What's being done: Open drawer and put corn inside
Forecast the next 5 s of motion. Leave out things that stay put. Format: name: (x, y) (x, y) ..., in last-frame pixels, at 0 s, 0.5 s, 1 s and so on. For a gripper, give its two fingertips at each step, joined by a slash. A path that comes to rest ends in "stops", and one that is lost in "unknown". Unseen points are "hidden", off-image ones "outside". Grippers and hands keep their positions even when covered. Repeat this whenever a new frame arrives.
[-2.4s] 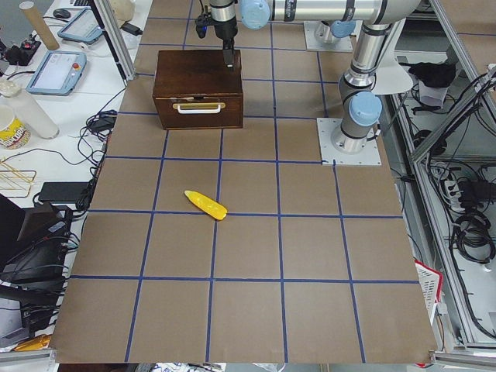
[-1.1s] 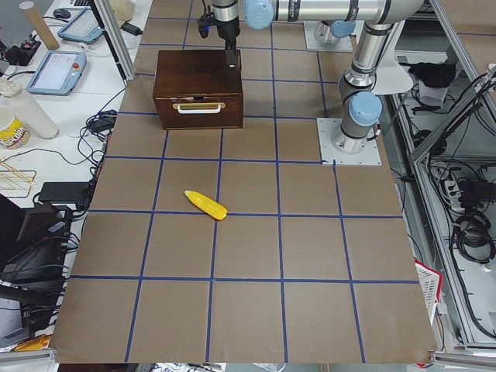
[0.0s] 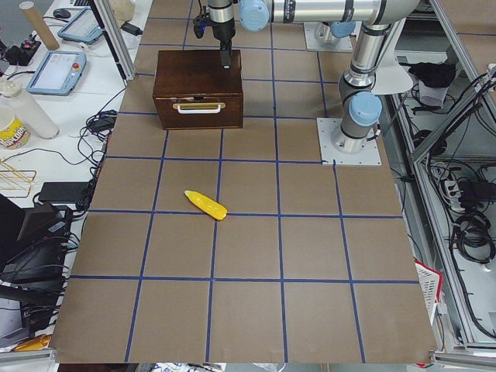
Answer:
robot's left gripper: (228, 73)/(230, 58) (227, 72)/(228, 57) (226, 69)/(226, 54) (222, 82)/(220, 66) (207, 104)/(206, 87) (201, 122)/(199, 103) (191, 130)/(189, 110) (188, 131)/(189, 110) (190, 130)/(191, 109) (194, 130)/(196, 109) (198, 130)/(199, 109)

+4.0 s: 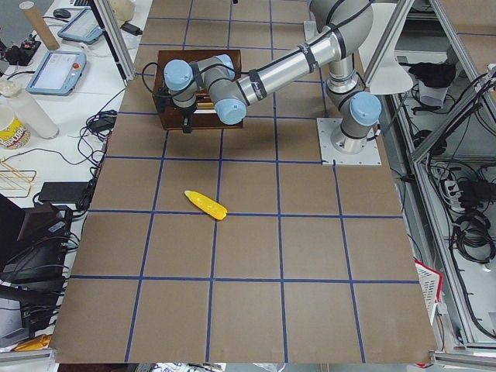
robot's left gripper: (190, 130)/(192, 109) (194, 130)/(196, 109) (198, 130)/(199, 109) (201, 131)/(202, 111) (203, 132)/(204, 112) (202, 133)/(203, 113) (200, 134)/(201, 114) (200, 136)/(201, 115) (199, 139)/(202, 118) (198, 140)/(201, 119) (196, 142)/(199, 121)

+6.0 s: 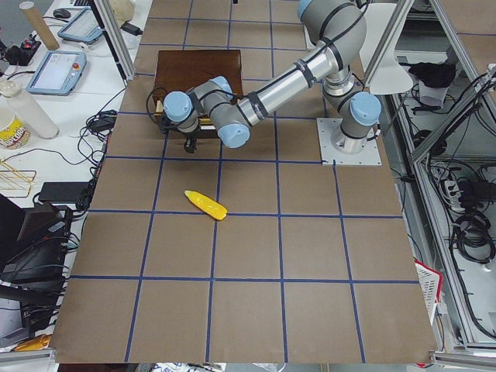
yellow corn cob: (206, 205) (206, 205) (206, 205) (206, 205) (206, 205) (206, 205) (206, 205) (206, 205) (204, 202) (197, 193) (190, 183)
robot's left gripper: (194, 147)/(198, 126) (193, 150)/(198, 129) (194, 153)/(198, 132) (193, 155)/(198, 134) (193, 160)/(198, 138) (195, 175)/(203, 153) (199, 197)/(211, 177) (201, 210)/(215, 193) (206, 214)/(220, 197) (208, 212)/(216, 202) (200, 205)/(206, 196)

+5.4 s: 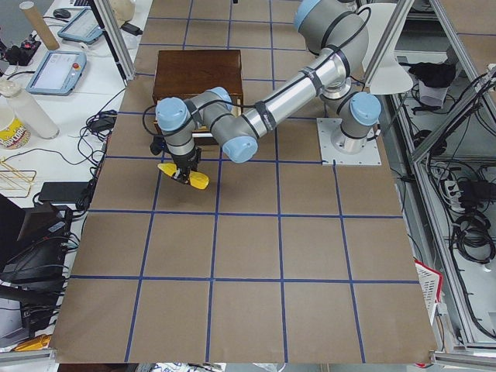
yellow corn cob: (184, 175) (182, 142) (182, 115) (190, 101) (191, 106) (192, 111) (193, 114) (194, 117) stops
robot's left gripper: (188, 182)/(194, 173) (186, 144)/(188, 139) (191, 115)/(193, 110) (198, 105)/(199, 99) (199, 110)/(200, 105) (200, 115)/(201, 109) (199, 116)/(200, 111) (197, 120)/(199, 104) (197, 118)/(200, 99) (198, 107)/(201, 89) (204, 84)/(208, 67)

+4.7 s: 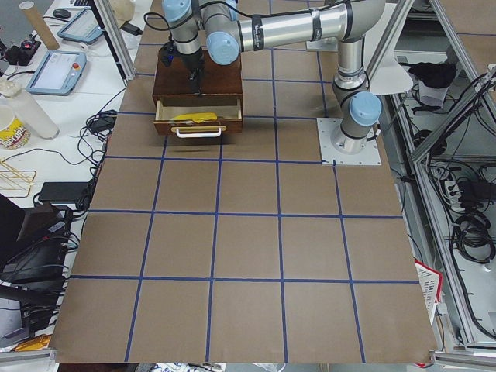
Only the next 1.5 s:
robot's left gripper: (200, 97)/(203, 79) (208, 76)/(211, 60) (219, 69)/(223, 54) (224, 68)/(227, 53)

